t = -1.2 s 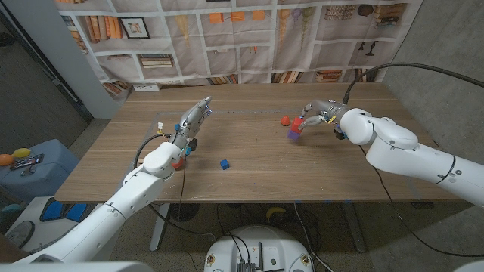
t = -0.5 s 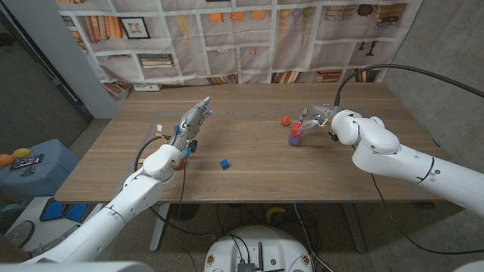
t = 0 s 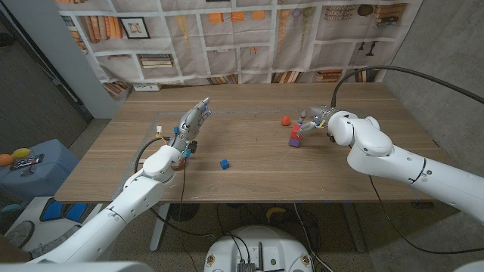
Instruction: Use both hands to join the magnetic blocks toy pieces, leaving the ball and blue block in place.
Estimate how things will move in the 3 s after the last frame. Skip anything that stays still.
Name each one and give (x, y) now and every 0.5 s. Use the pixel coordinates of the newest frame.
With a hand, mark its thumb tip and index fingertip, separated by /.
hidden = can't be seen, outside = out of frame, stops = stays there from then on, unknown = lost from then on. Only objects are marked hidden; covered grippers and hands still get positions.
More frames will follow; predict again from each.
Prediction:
right robot hand: (298, 134)/(299, 124) (296, 134)/(297, 124) (295, 135)/(296, 125) (292, 136)/(295, 125) (290, 138)/(293, 125) (288, 134)/(292, 122) (287, 129)/(293, 118)

